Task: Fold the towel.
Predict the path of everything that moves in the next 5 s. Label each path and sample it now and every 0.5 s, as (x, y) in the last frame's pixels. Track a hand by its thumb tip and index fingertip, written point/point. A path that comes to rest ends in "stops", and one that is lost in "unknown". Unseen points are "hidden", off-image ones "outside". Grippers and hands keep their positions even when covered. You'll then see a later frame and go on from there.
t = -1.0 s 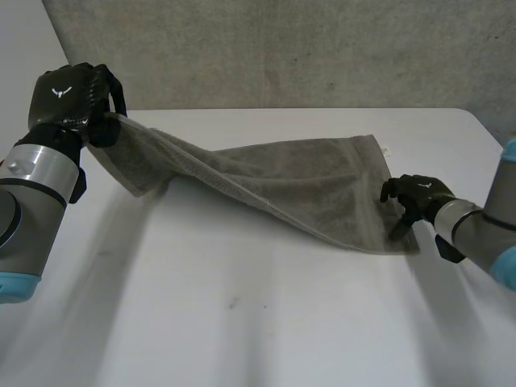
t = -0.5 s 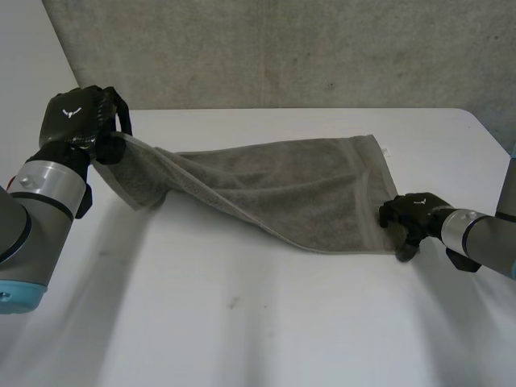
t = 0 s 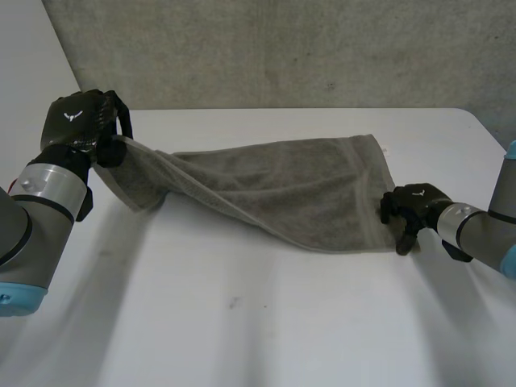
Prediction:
grey towel: (274, 188) (268, 185) (282, 208) (309, 241) (313, 226) (312, 223) (311, 222) (322, 224) (374, 235) (312, 234) (309, 234)
left hand: (122, 148)/(129, 140) (123, 152)/(131, 145) (124, 213)/(133, 206) (124, 264)/(135, 256) (163, 189)/(171, 172) (169, 185)/(183, 127) (173, 204)/(185, 124) (180, 216)/(188, 136) (179, 222)/(188, 140) (178, 223)/(187, 142) (185, 227)/(195, 144)
right hand: (401, 252)/(385, 221) (401, 218)/(389, 202) (456, 216)/(444, 200) (498, 253)/(484, 238) (461, 200)/(449, 179) (466, 174)/(453, 121) (472, 243)/(446, 190) (476, 252)/(460, 232) outside (231, 262)/(216, 251) (379, 242)/(339, 191)

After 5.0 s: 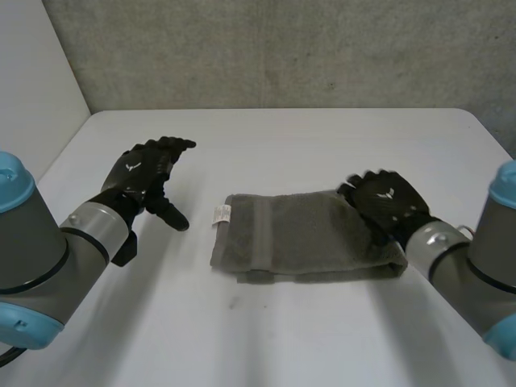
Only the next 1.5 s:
grey towel: (309, 234) (302, 238) (289, 245) (284, 248)
left hand: (185, 227)/(195, 144) (189, 224)/(200, 140) (200, 211)/(210, 127) (218, 208)/(224, 124)
right hand: (379, 242)/(339, 191) (364, 250)/(338, 217) (307, 240)/(271, 184) (301, 252)/(264, 179)

